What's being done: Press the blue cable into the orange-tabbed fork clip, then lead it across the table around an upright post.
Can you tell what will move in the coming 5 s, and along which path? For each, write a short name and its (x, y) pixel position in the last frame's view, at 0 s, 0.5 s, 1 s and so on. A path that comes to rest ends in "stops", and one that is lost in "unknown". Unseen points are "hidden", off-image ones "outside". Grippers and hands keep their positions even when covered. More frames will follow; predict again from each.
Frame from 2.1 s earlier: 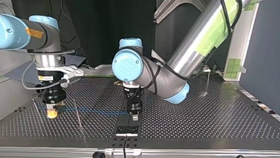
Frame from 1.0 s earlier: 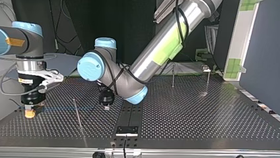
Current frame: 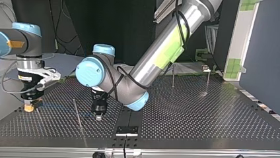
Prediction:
blue cable: (95, 110) (97, 108) (98, 106) (103, 102) (104, 99) (104, 97) (104, 96) (104, 95) (104, 94) (105, 93) (105, 91)
robot's left gripper: (99, 120) (99, 119) (99, 115) (103, 110) (106, 108) (107, 108) (108, 108) (109, 108) (109, 108) (111, 103) (109, 95)
robot's right gripper: (33, 105) (43, 102) (45, 105) (62, 94) (71, 84) (75, 80) (74, 74) (72, 69) (74, 63) (72, 63) (70, 62)

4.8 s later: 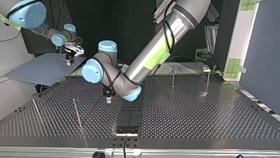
blue cable: (105, 92) (105, 90) (106, 89) (105, 88) (103, 89) (101, 88) (101, 88) (101, 88) (102, 88) (103, 89) (104, 89)
robot's left gripper: (110, 99) (110, 95) (107, 86) (104, 87) (91, 92) (88, 91) (81, 91) (81, 91) (80, 93) (93, 92) (102, 94)

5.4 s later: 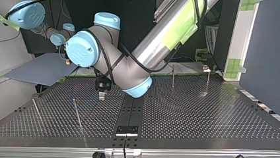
blue cable: (104, 90) (104, 90) (105, 89) (106, 88) (107, 87) (109, 86) stops
robot's left gripper: (103, 94) (103, 92) (102, 94) (103, 92) (106, 86) (111, 80) (118, 72) (125, 61) (134, 50) (138, 44) (144, 41)

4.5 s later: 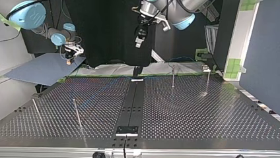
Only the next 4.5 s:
robot's left gripper: (138, 44) (144, 41) (145, 47) (147, 49) (156, 47) stops

